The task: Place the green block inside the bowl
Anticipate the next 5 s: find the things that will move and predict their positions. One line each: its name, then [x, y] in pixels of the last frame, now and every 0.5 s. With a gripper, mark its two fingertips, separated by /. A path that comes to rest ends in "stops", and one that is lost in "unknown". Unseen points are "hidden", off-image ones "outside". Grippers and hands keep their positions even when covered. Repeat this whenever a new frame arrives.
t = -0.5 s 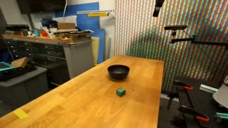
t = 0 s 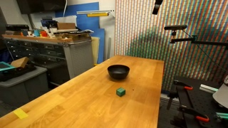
green block: [121, 92] [121, 92] [121, 92] [121, 92] [121, 92] [121, 92] [121, 92] [121, 92] [121, 92] [119, 92] [120, 82]
gripper: [154, 13]/[154, 14] [152, 16]/[152, 17] [142, 28]/[139, 31] [134, 43]/[128, 47] [125, 57]/[116, 61] [121, 72]/[110, 77] [124, 79]/[113, 85] [127, 87]/[115, 93] [125, 92]/[116, 97] [122, 92]/[116, 96] [123, 83]/[117, 86]

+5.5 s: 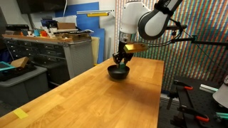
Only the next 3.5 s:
green block: [121, 66] [123, 56] [123, 60] [122, 66] [120, 70] [120, 72] stops
gripper: [123, 67]/[118, 68] [125, 58]/[121, 59] [124, 62]/[120, 63] [124, 67]/[120, 69] [123, 71]/[118, 72] [122, 68]/[114, 70] [120, 63]/[112, 65] [123, 57]/[117, 60]

